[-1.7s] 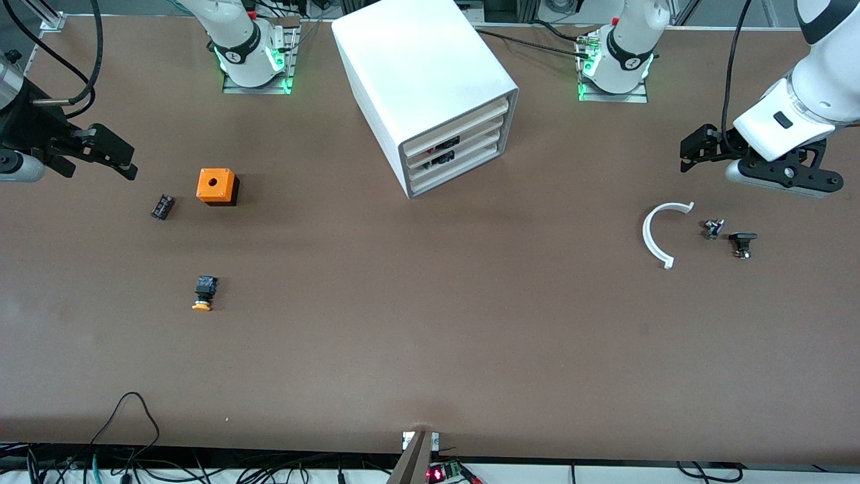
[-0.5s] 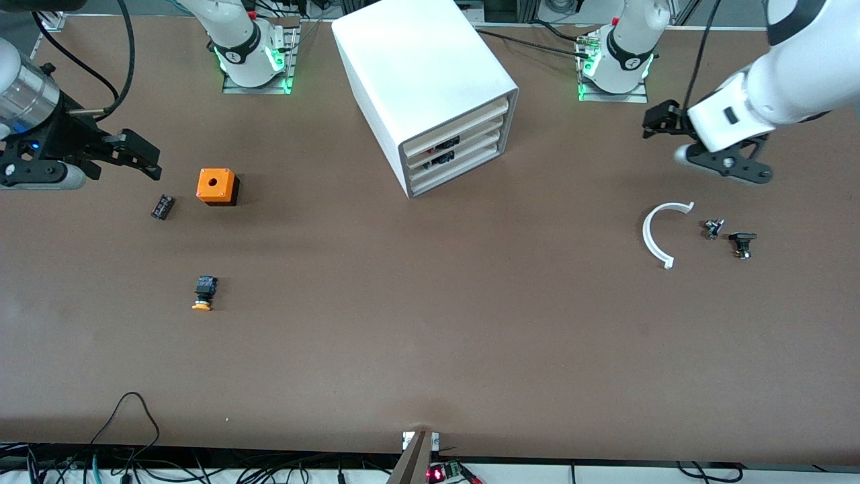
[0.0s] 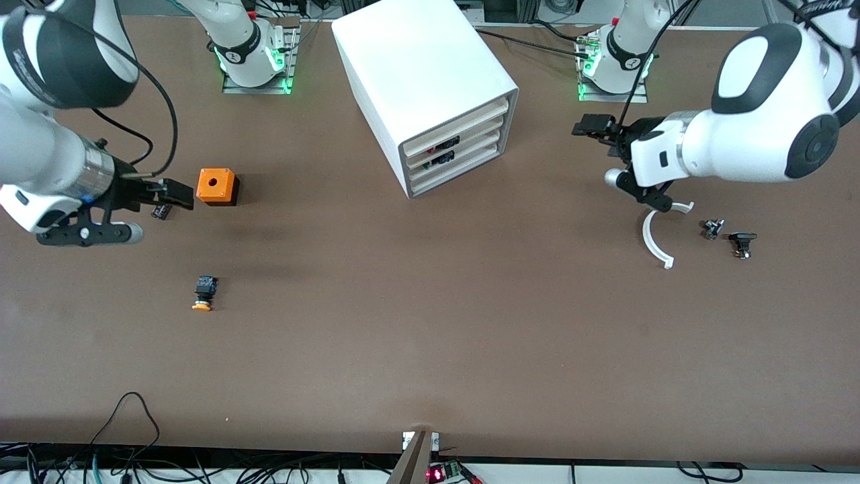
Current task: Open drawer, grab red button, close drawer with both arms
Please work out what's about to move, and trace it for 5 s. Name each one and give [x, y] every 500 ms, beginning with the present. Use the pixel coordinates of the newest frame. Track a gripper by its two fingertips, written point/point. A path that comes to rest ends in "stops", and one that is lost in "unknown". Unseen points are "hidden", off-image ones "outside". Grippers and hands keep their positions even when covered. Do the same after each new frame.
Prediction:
red push button: [442, 144] [442, 144] [442, 144] [442, 144] [442, 144] [442, 144] [445, 147] [463, 170] [482, 199] [489, 211] [488, 211]
white drawer: [437, 112] [437, 112] [437, 112] [437, 112] [437, 112] [437, 112] [438, 114] [454, 136] [471, 162] [478, 173] [478, 173]
robot's left gripper: [576, 129]/[610, 149] [525, 149]/[542, 174] [496, 142]/[504, 164] [484, 140]/[488, 158] [476, 133]/[478, 146] [474, 132]/[475, 138] [476, 135]/[476, 139] [492, 157]/[492, 161] [517, 191]/[518, 195] [526, 198]/[528, 208] [547, 190]/[554, 215]
robot's right gripper: [139, 206]/[188, 204] [156, 230]/[202, 229] [154, 257]/[202, 254] [185, 267]/[231, 270] [213, 269]/[255, 280] [244, 265]/[280, 285] [283, 265]/[310, 295] [332, 256]/[352, 292] [425, 213]/[442, 249] [463, 193]/[481, 227] [477, 183]/[495, 214]

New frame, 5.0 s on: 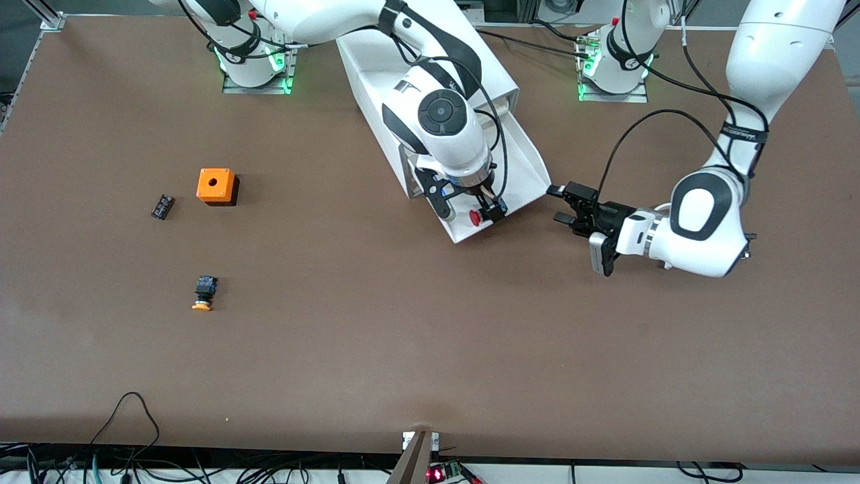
red push button: [488, 211] [486, 210] [484, 209] [450, 223] [384, 249] [304, 283] [270, 296] [259, 297] [248, 299] stops
white drawer: [478, 173] [478, 173] [478, 173] [478, 173] [478, 173] [478, 173] [471, 162] [459, 145] [448, 128] [437, 113] [437, 112]
robot's left gripper: [547, 190]/[554, 215] [576, 192]/[595, 213] [582, 198]/[618, 214] [620, 229]/[665, 244] [584, 254]/[627, 254] [534, 260]/[571, 250] [508, 242]/[542, 229] [485, 218]/[519, 204] [464, 187]/[499, 176] [449, 167]/[483, 157] [447, 163]/[481, 152]
robot's right gripper: [477, 183]/[495, 214] [484, 192]/[499, 217] [489, 198]/[497, 212] [462, 205]/[474, 218] [382, 233]/[398, 241] [287, 274]/[305, 277] [263, 296]/[279, 297] [247, 294]/[262, 294] [241, 292]/[255, 293] [231, 295]/[257, 296] [180, 298]/[220, 301]

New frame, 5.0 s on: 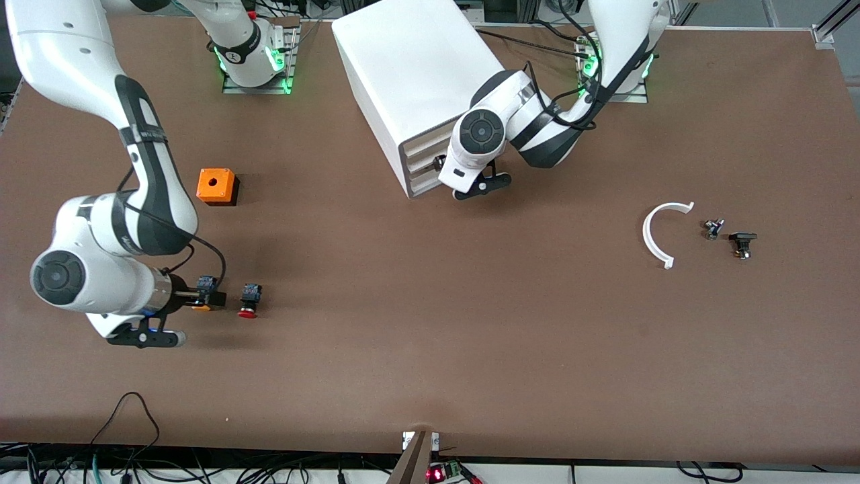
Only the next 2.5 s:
robot's left gripper: [447, 163]/[481, 152] [475, 183]/[512, 173] [549, 211]/[592, 212] [618, 218]/[666, 229] [683, 192]/[736, 203] [695, 172]/[747, 179]
robot's right gripper: [180, 298]/[220, 301] [141, 270]/[187, 273] [101, 234]/[153, 239] [99, 197]/[150, 203] [92, 148]/[146, 153] [86, 149]/[138, 155]

